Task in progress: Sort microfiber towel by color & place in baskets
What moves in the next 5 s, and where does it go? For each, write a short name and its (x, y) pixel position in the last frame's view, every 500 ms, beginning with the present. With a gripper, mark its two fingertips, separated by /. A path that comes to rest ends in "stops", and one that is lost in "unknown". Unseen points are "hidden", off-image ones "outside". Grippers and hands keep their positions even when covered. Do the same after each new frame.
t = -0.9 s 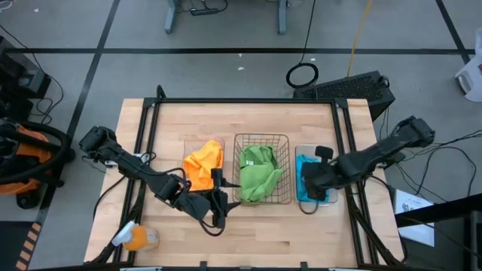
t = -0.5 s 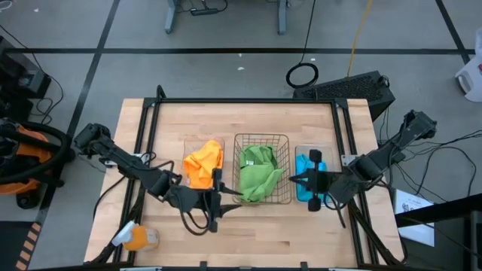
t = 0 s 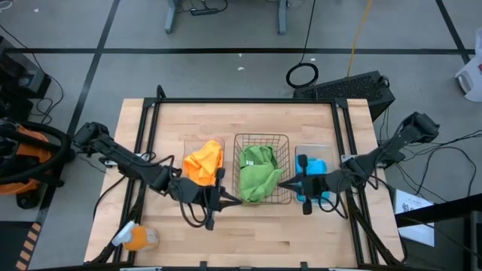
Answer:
robot's left gripper: (243, 202)/(242, 203) (238, 199)/(238, 199) (224, 181)/(224, 181) (211, 165)/(211, 165) (201, 162)/(201, 163) (193, 165)/(193, 165) (190, 166)/(190, 166) stops
robot's right gripper: (278, 185)/(278, 185) (277, 184)/(277, 184) (283, 184)/(283, 184) (292, 177)/(292, 177) (295, 175)/(295, 175) (295, 176)/(295, 176) (296, 175)/(296, 175) (301, 176)/(301, 176) (305, 174)/(305, 174) stops

